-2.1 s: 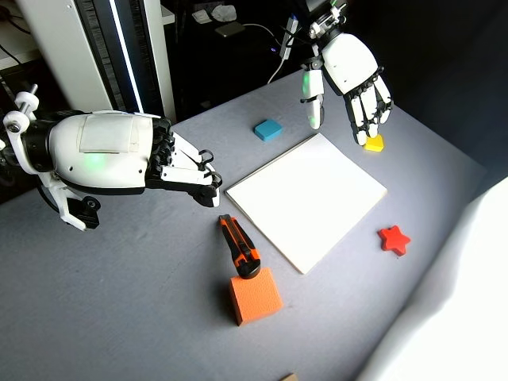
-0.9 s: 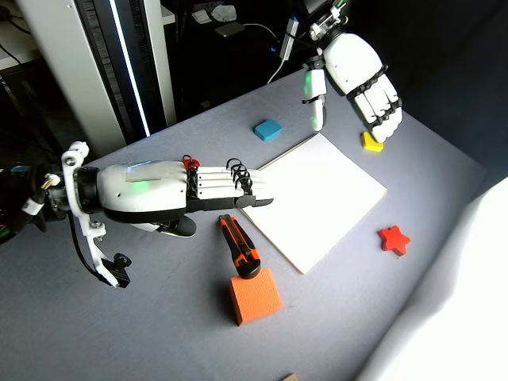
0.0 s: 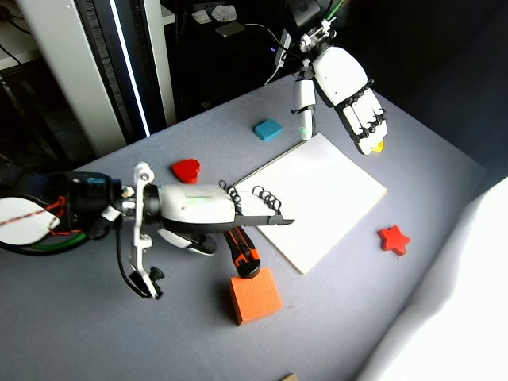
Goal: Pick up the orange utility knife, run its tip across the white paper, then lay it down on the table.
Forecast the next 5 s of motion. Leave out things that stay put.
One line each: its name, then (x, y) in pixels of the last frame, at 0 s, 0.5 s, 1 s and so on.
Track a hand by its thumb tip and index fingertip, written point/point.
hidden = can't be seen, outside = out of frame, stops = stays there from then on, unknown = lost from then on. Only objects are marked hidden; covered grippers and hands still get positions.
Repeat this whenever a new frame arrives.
orange and black utility knife: (240, 246) (240, 246) (240, 246) (240, 246) (239, 247) (234, 246) (229, 244) hidden hidden (281, 182) (291, 176)
orange foam cube: (256, 297) (256, 297) (256, 297) (256, 297) (255, 297) (247, 299) (235, 300) (228, 297) stops
left robot hand: (213, 249)/(287, 208) (224, 257)/(302, 223) (214, 257)/(296, 238) (206, 253)/(286, 244) (212, 254)/(281, 246) (220, 256)/(263, 251) (218, 252)/(241, 249) (211, 245)/(225, 243) (230, 232)/(238, 229) (284, 207)/(289, 198) (313, 210)/(307, 190)
right robot hand: (306, 138)/(366, 152) (305, 141)/(360, 157) (298, 143)/(353, 161) (297, 143)/(351, 162) (298, 143)/(351, 162) (298, 143)/(351, 162) (298, 143)/(351, 162) (298, 143)/(351, 162) (298, 143)/(351, 162) (298, 143)/(351, 162) (304, 145)/(355, 163)

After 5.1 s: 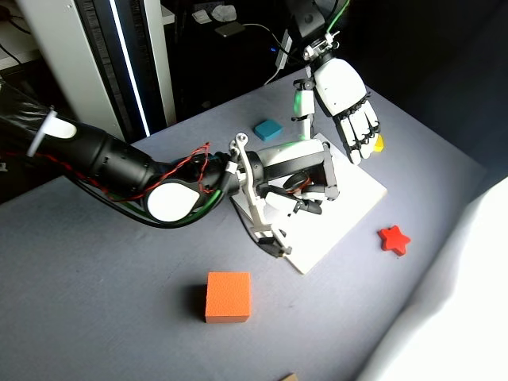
orange and black utility knife: (293, 175) (297, 170) (301, 165) (301, 162) (295, 164) (286, 167) (276, 171) (266, 176) (254, 177) (241, 179) (234, 181)
left robot hand: (319, 210)/(310, 188) (325, 203)/(315, 181) (330, 196)/(319, 175) (331, 192)/(320, 171) (325, 192)/(314, 172) (317, 195)/(305, 176) (309, 199)/(296, 180) (301, 204)/(287, 184) (290, 203)/(275, 184) (278, 203)/(262, 186) (274, 207)/(258, 188)
right robot hand: (305, 145)/(356, 163) (305, 146)/(356, 163) (305, 146)/(356, 163) (307, 146)/(358, 163) (317, 147)/(367, 163) (327, 148)/(377, 162) (325, 148)/(375, 162) (324, 148)/(373, 163) stops

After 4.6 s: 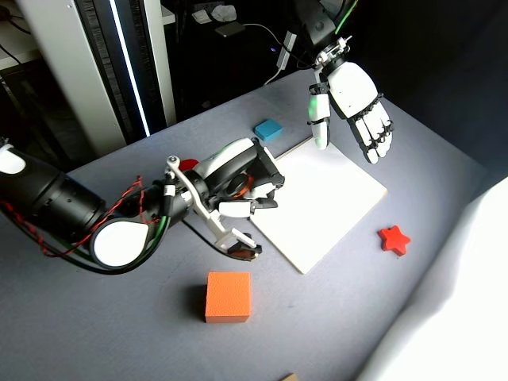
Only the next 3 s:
orange and black utility knife: (238, 180) (233, 182) (223, 200) (212, 218) (202, 236) (200, 241) (202, 245)
left robot hand: (275, 204)/(260, 187) (274, 207)/(257, 189) (246, 219)/(240, 204) (218, 231)/(223, 219) (190, 243)/(206, 233) (177, 261)/(227, 235) (174, 244)/(245, 221)
right robot hand: (321, 147)/(373, 162) (321, 147)/(371, 162) (307, 145)/(356, 164) (293, 144)/(341, 167) (279, 142)/(326, 169) (281, 139)/(331, 166) (279, 137)/(331, 165)

